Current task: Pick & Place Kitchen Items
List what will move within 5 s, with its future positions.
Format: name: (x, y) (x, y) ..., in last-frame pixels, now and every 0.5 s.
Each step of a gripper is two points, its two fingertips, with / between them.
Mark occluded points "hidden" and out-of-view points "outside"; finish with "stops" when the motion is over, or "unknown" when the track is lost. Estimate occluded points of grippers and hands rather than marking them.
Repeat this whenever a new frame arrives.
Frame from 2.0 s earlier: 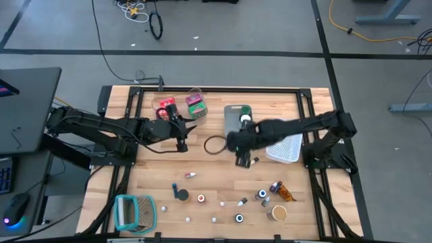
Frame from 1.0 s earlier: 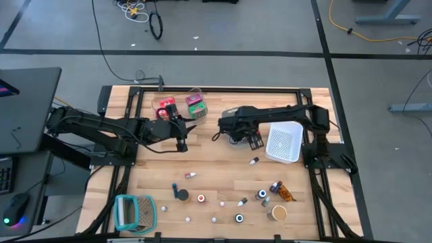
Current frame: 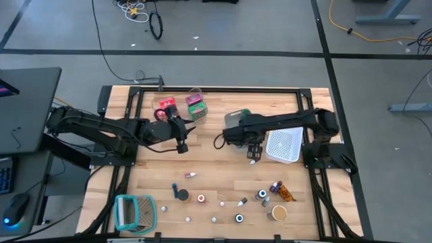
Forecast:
orange seasoning packet: (286, 193) (286, 193) hidden (286, 193) (286, 193) (287, 193) (288, 193) (289, 192) (290, 186) (291, 180) (292, 178)
robot's left gripper: (194, 122)/(196, 127) (196, 131)/(197, 136) (196, 132)/(197, 137) (197, 131)/(198, 136) (197, 131)/(199, 136) stops
robot's right gripper: (259, 146)/(261, 134) (252, 163)/(257, 150) (263, 193)/(267, 177) (273, 232)/(271, 213) (273, 226)/(274, 211) (272, 224)/(272, 209) (270, 219)/(273, 206) (291, 224)/(299, 210) (294, 219)/(302, 206) (295, 219)/(295, 203) (295, 215)/(296, 202)

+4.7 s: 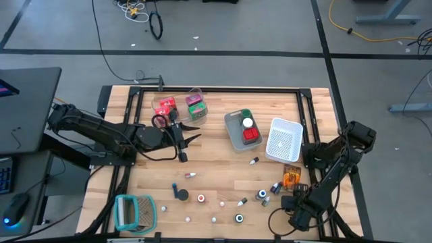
jar with wooden lid: hidden hidden hidden (267, 165) (246, 136) (234, 124) (234, 121) stops
purple dropper bottle: (274, 187) hidden hidden hidden (266, 179) stops
dark tube with red cap: (278, 188) hidden hidden hidden (269, 182) stops
robot's left gripper: (200, 128)/(201, 134) (200, 128)/(201, 134) (200, 128)/(201, 134) (200, 128)/(201, 134) (194, 116)/(196, 121) (193, 117)/(196, 122) (193, 117)/(195, 123) (193, 118)/(195, 123) (195, 122)/(197, 127) (198, 166)/(196, 171) (203, 172)/(201, 177)
robot's right gripper: (296, 217)/(297, 202) (293, 215)/(297, 203) (277, 193)/(285, 184) (259, 164)/(267, 156) (242, 129)/(254, 124) (224, 123)/(233, 115) (223, 115)/(233, 108) (220, 112)/(230, 104) (218, 116)/(228, 105) (223, 155)/(225, 142) (223, 156)/(223, 142)

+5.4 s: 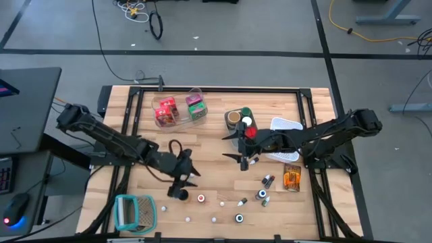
jar with wooden lid: (234, 119) (234, 119) (234, 119) (234, 119) (234, 119) (234, 119) (234, 119) (236, 111) stops
black-lidded spice jar: (183, 194) (183, 194) (183, 194) hidden hidden (210, 142) (232, 128) (232, 120) stops
robot's left gripper: (200, 176)/(197, 187) (191, 187)/(189, 200) (187, 186)/(186, 199) (184, 188)/(182, 198) (190, 172)/(190, 182) (210, 135)/(212, 145) (230, 123)/(231, 132) (227, 113)/(229, 123) (227, 113)/(229, 123) (221, 105)/(222, 116) (210, 107)/(211, 119)
robot's right gripper: (223, 153)/(222, 139) (222, 153)/(222, 139) (222, 153)/(222, 139) (222, 153)/(222, 139) (223, 145)/(225, 132) (242, 145)/(246, 133) (243, 145)/(247, 133) (243, 147)/(247, 136) (241, 147)/(246, 137) (241, 149)/(246, 140) (238, 154)/(243, 145)

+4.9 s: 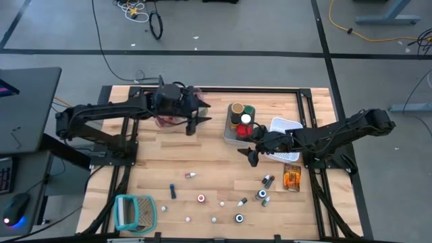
orange seasoning packet: (292, 178) (292, 178) (292, 178) (292, 178) (292, 177) (293, 176) (294, 175) (287, 174) (286, 173) stops
white perforated basket: (284, 140) (284, 140) (286, 133) stops
robot's left gripper: (210, 107)/(211, 118) (212, 109)/(212, 120) (213, 111)/(212, 122) (212, 115)/(211, 127) (213, 133)/(208, 144) stops
robot's right gripper: (238, 150)/(242, 140) (258, 173)/(265, 167) (279, 161)/(290, 156) (279, 167)/(290, 162) (284, 172)/(295, 168) (284, 172)/(291, 170) (285, 169)/(285, 169) (271, 173)/(271, 173) (273, 170)/(276, 169) (277, 168)/(284, 164) (277, 166)/(286, 161)

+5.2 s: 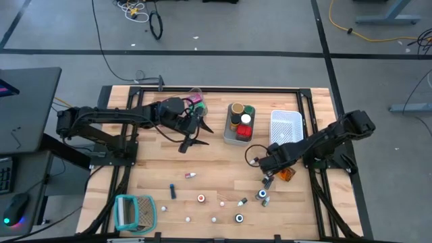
orange seasoning packet: (284, 171) (278, 172) (264, 164) (241, 142) (226, 130) (230, 129) (233, 129) stops
robot's left gripper: (213, 133)/(209, 144) (213, 133)/(209, 144) (213, 135)/(208, 146) (203, 123)/(200, 136) (193, 119)/(190, 133) (194, 120)/(191, 133) (193, 121)/(191, 134) (193, 121)/(191, 134) (192, 127)/(189, 140) (193, 144)/(187, 157) (194, 152)/(188, 164)
robot's right gripper: (277, 166)/(284, 161) (277, 166)/(278, 166) (265, 160)/(265, 159) (235, 134)/(235, 133) (222, 123)/(222, 122) (228, 122)/(228, 122) (228, 125)/(231, 121) (227, 123)/(231, 119) (220, 144)/(222, 140) (214, 165)/(214, 160) (229, 178)/(227, 171)

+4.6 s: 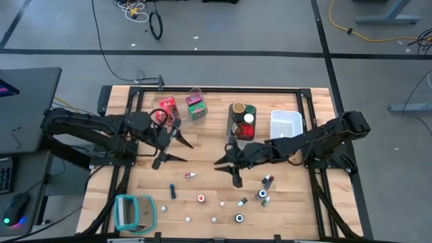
blue bottle with white cap: (261, 194) (261, 194) (261, 194) (261, 194) (260, 194) (260, 194) (259, 194) (254, 185) (249, 175) (267, 127) (278, 115)
robot's left gripper: (194, 148)/(188, 161) (195, 151)/(189, 163) (195, 150)/(189, 162) (196, 143)/(193, 156) (196, 143)/(192, 156) (196, 143)/(192, 156) (196, 142)/(193, 155) (196, 139)/(194, 152) stops
robot's right gripper: (215, 169)/(214, 164) (234, 178)/(232, 171) (251, 189)/(249, 182) (263, 198)/(259, 191) (260, 199)/(256, 193) (260, 199)/(255, 193) (258, 197)/(254, 190) (259, 197)/(256, 193) (248, 174)/(248, 171) (272, 121)/(274, 120) (283, 106)/(285, 106)

